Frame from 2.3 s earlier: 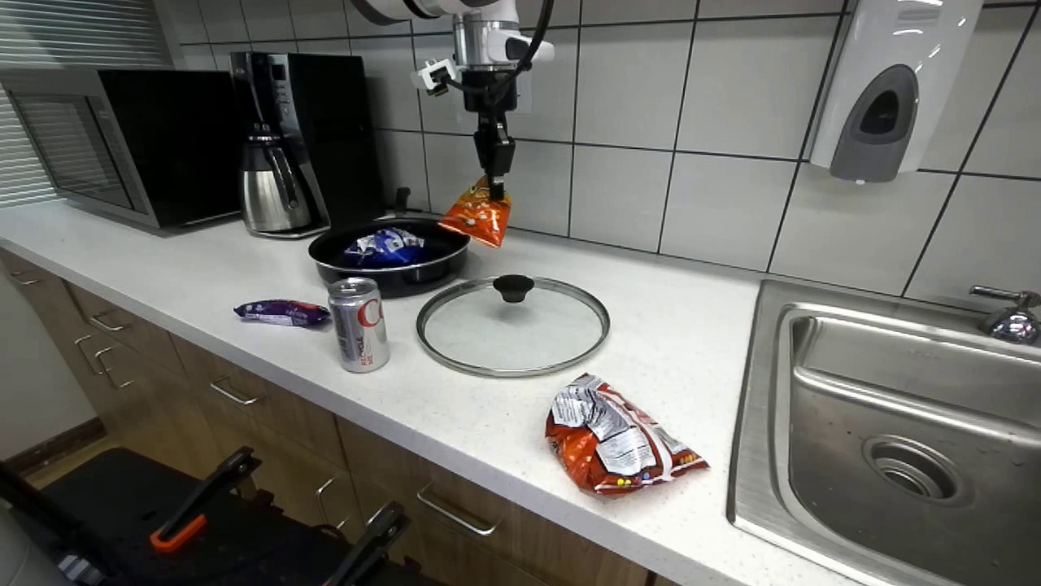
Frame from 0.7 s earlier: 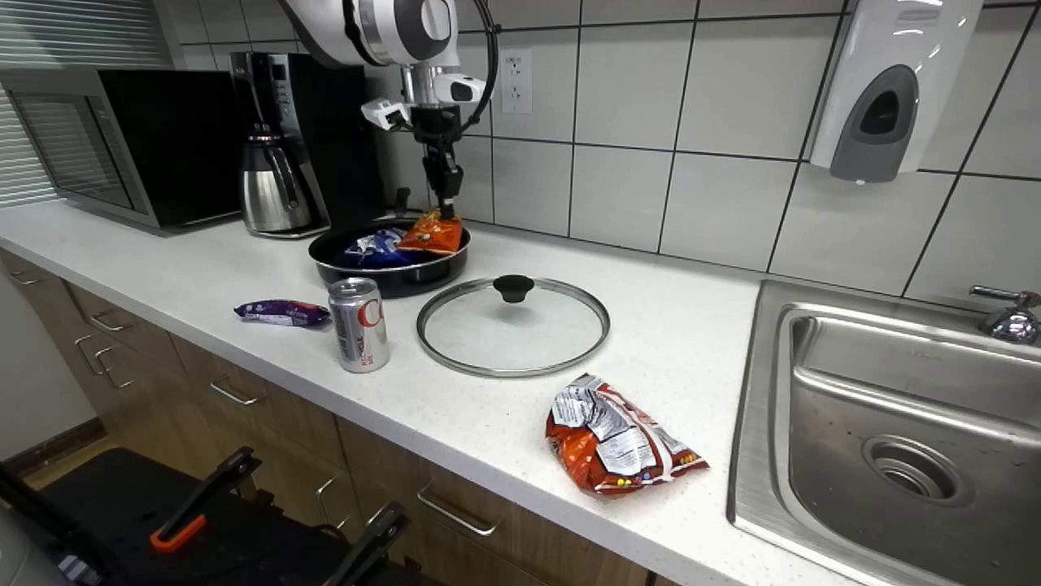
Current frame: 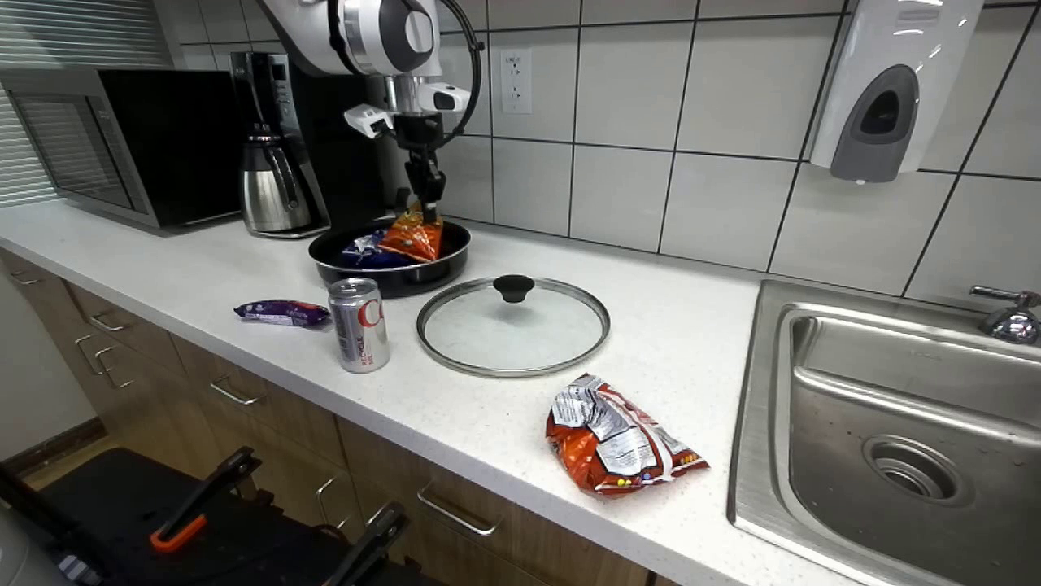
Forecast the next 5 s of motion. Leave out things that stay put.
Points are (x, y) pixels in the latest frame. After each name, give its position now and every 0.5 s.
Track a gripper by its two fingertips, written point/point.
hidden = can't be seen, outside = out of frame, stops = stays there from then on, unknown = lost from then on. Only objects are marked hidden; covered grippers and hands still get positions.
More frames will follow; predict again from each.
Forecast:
gripper: (430, 221)/(430, 221) (427, 228)/(427, 228) (436, 225)/(436, 225) (435, 225)/(432, 223) (439, 224)/(427, 215) (441, 226)/(424, 215) (438, 244)/(422, 234) (451, 229)/(435, 218) (464, 205)/(448, 194) (479, 207)/(463, 195) (483, 215)/(469, 200)

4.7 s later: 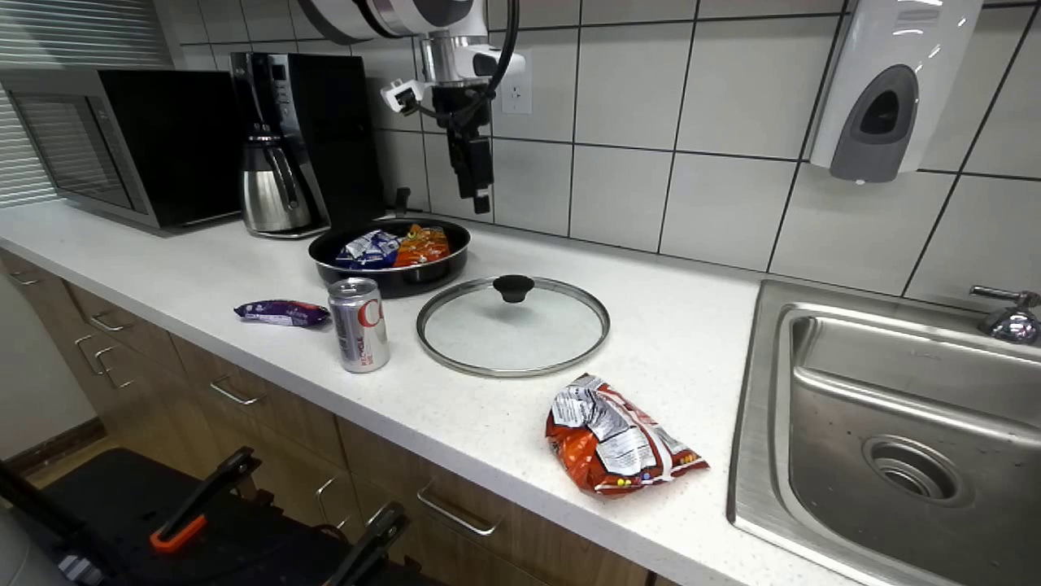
gripper: (482, 212)/(468, 198) (488, 219)/(477, 201) (519, 242)/(519, 216) (543, 286)/(567, 249) (580, 334)/(618, 289) (593, 361)/(630, 314) (594, 361)/(631, 314) (588, 379)/(627, 333) (579, 403)/(619, 357) (575, 418)/(616, 373) (583, 417)/(604, 392)

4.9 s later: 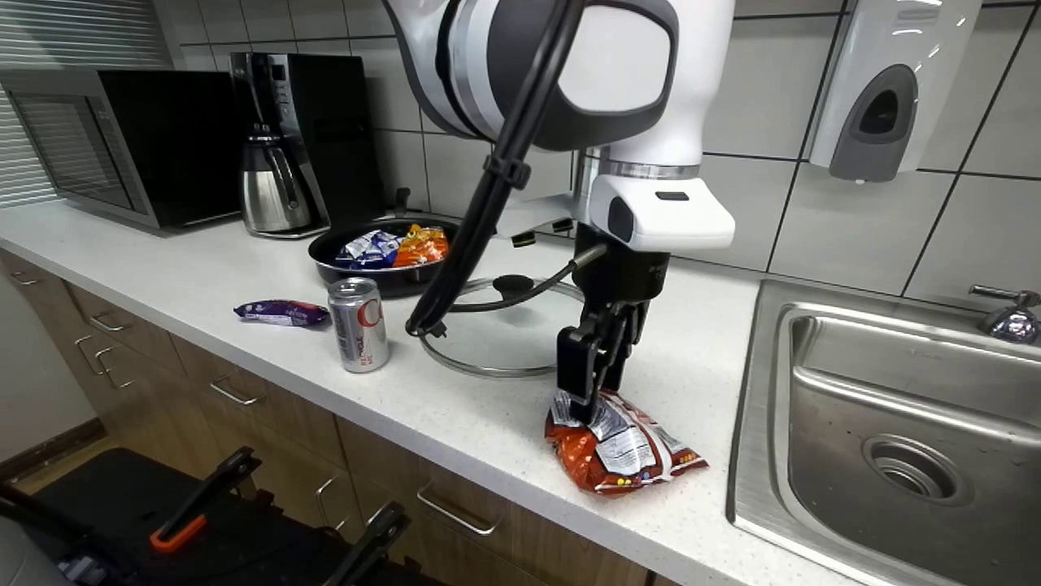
red and white snack bag: (615, 439) (617, 436) (625, 428) (636, 370) (630, 309) (593, 252) (550, 225) (513, 218) (483, 214) (452, 210) (425, 217)
gripper: (580, 419)/(607, 388) (596, 407)/(600, 401) (608, 396)/(608, 396) (620, 356)/(620, 356) (616, 284)/(617, 283) (581, 229)/(581, 228) (534, 208)/(534, 207) (500, 210)/(500, 210) (477, 207)/(477, 206) (440, 197)/(440, 197) (416, 202)/(416, 202)

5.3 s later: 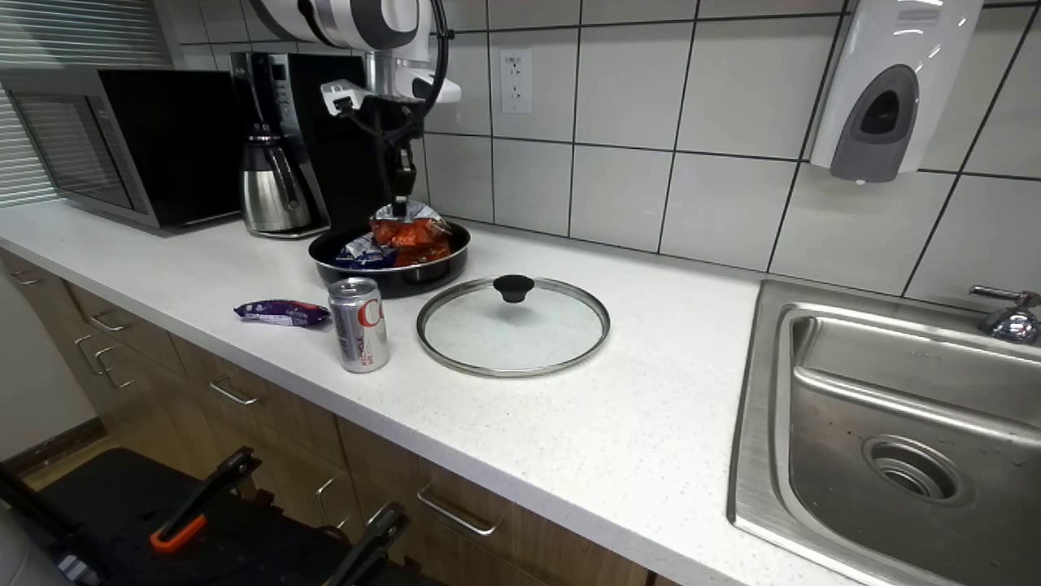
red and white snack bag: (408, 226) (397, 241) (385, 249) stops
gripper: (399, 215)/(399, 215) (388, 235)/(388, 235) (384, 245)/(384, 245) (381, 250)/(380, 248) (395, 242)/(387, 231) (414, 228)/(404, 213) (430, 224)/(424, 208) (440, 222)/(435, 206) (451, 231)/(450, 213) (495, 247)/(495, 227) (505, 254)/(505, 233)

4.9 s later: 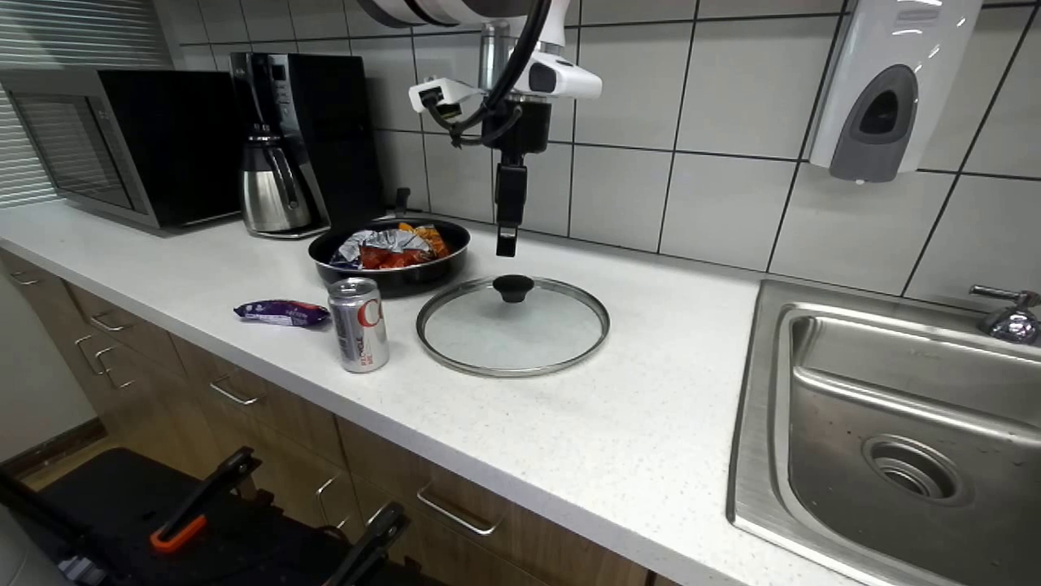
glass lid with black knob: (512, 324) (512, 324) (512, 324) (512, 324) (512, 324) (512, 324) (512, 324) (513, 324) (515, 320) (520, 304) (512, 285)
gripper: (505, 254)/(505, 233) (505, 256)/(505, 234) (514, 260)/(511, 239) (514, 274)/(509, 253) (511, 284)/(505, 264) (509, 295)/(503, 275) (513, 297)/(506, 276) (515, 301)/(509, 282) (517, 301)/(512, 287) (523, 288)/(518, 273) (522, 266)/(515, 253)

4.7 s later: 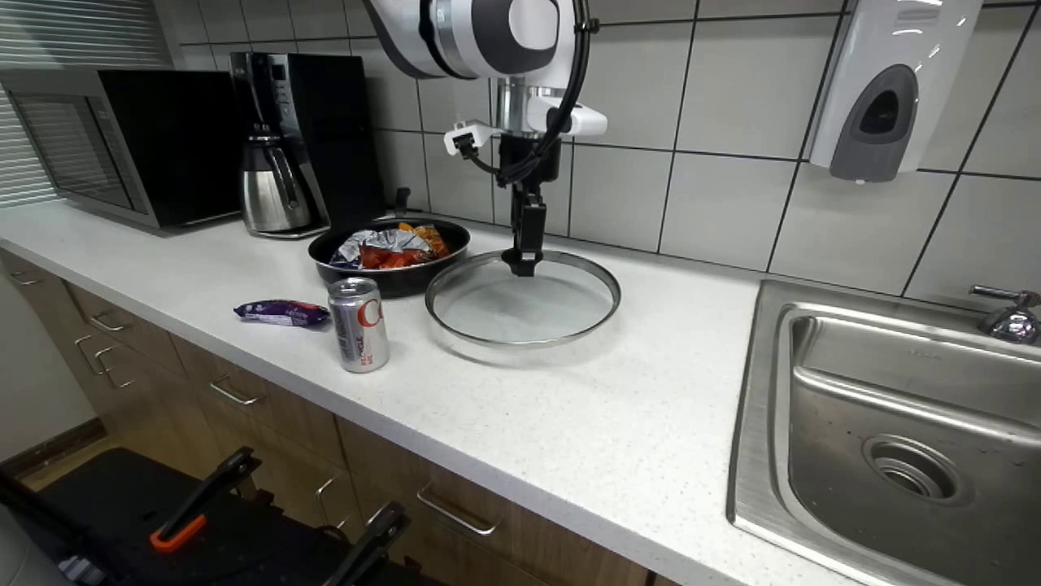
glass lid with black knob: (522, 296) (504, 276) (482, 256) (456, 236) (437, 231) (417, 228) (399, 225) stops
gripper: (525, 275)/(520, 261) (513, 258)/(504, 245) (488, 225)/(475, 216) (464, 210)/(450, 204) (447, 209)/(433, 204) (425, 207)/(412, 203) (406, 205)/(394, 202) stops

